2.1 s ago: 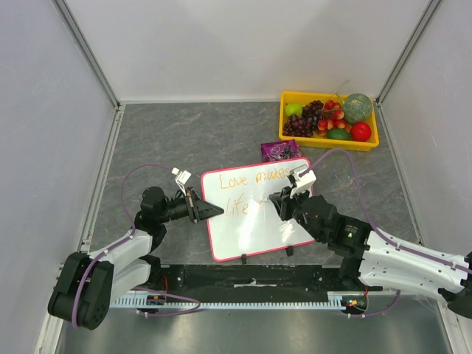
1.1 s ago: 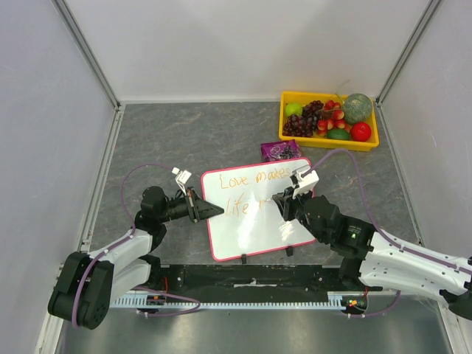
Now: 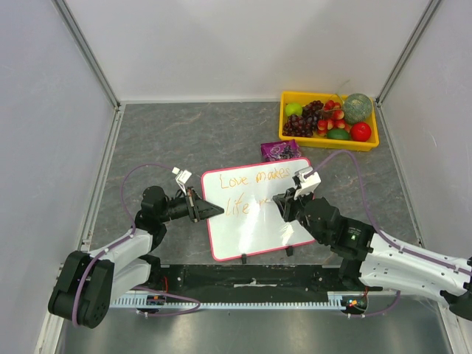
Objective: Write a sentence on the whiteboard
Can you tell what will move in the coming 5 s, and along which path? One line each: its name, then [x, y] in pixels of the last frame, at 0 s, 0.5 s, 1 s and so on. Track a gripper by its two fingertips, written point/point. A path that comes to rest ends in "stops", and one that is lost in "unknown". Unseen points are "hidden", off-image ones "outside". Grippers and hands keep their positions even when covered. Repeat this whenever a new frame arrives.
white marker pen: [289, 198] [288, 202] [288, 199] [287, 196] [287, 193] [294, 190] [298, 194] [296, 195] [294, 195] [292, 197] [294, 200]
robot's right gripper: [275, 196]/[277, 195] [274, 201]/[276, 200] [275, 193]/[278, 192] [274, 189]/[277, 188] [274, 190]/[276, 189] [280, 189]/[282, 188] [284, 193]/[286, 192] [283, 194]/[285, 193] [280, 193]/[282, 192] [277, 196]/[279, 195] [280, 200]/[282, 199]

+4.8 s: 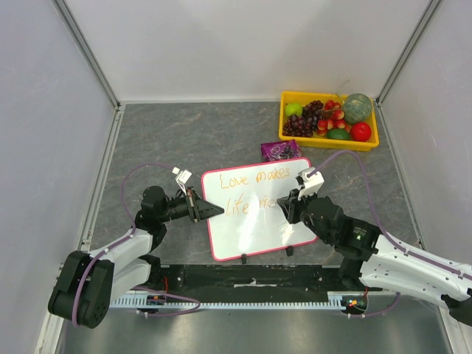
white marker pen: [294, 200] [295, 199] [299, 196] [299, 188] [297, 179] [296, 181] [298, 182] [300, 183] [301, 185] [302, 190] [302, 196]
robot's right gripper: [279, 199]/[281, 198] [280, 200]/[283, 199] [284, 196]/[287, 195] [286, 187]/[289, 186] [282, 178]/[284, 177] [285, 180]/[287, 179] [286, 183]/[288, 182] [289, 182]/[291, 182] [289, 184]/[291, 183] [290, 189]/[293, 188] [291, 196]/[293, 196]

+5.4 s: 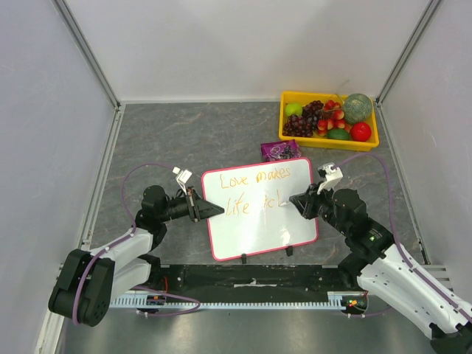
white marker pen: [302, 198] [302, 193] [303, 190] [306, 190] [308, 193] [310, 196] [314, 193] [315, 193] [314, 195] [312, 195] [316, 194]
robot's right gripper: [291, 197]/[293, 197] [290, 193]/[293, 192] [292, 188]/[294, 188] [296, 189]/[298, 189] [298, 194]/[300, 193] [298, 196]/[300, 196] [303, 191]/[305, 190] stops

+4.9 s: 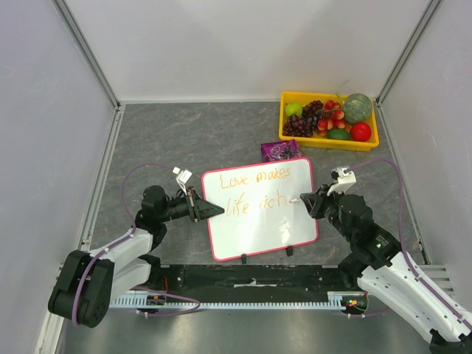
white marker pen: [313, 195] [321, 191] [320, 191] [318, 190] [318, 187] [328, 167] [330, 166] [329, 171] [324, 191] [318, 202] [316, 202]
robot's left gripper: [223, 210]/[223, 210] [223, 210]/[223, 210] [222, 210]/[222, 210] [214, 206]/[221, 210] [204, 200]/[216, 206] stops
robot's right gripper: [302, 194]/[304, 194] [313, 187]/[315, 187] [311, 188]/[313, 188] [308, 188]/[311, 187] [308, 185]/[311, 185] [316, 164]/[319, 164] [326, 157]/[329, 157] [327, 175]/[330, 175] [323, 195]/[325, 194] [319, 199]/[338, 195] [334, 184]/[359, 180]

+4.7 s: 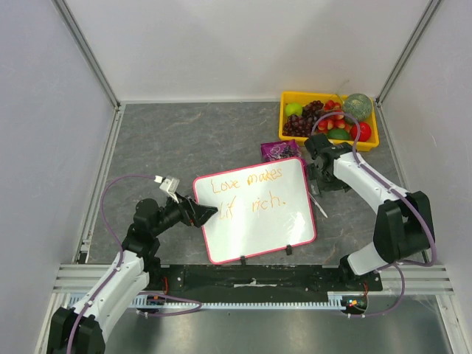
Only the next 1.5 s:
robot's left gripper: [202, 202]/[216, 208] [199, 199]/[213, 205] [166, 188]/[184, 186] [159, 182]/[181, 175]
robot's right gripper: [323, 195]/[345, 191] [338, 170]/[368, 169] [329, 166]/[359, 167] [334, 169]/[363, 172]

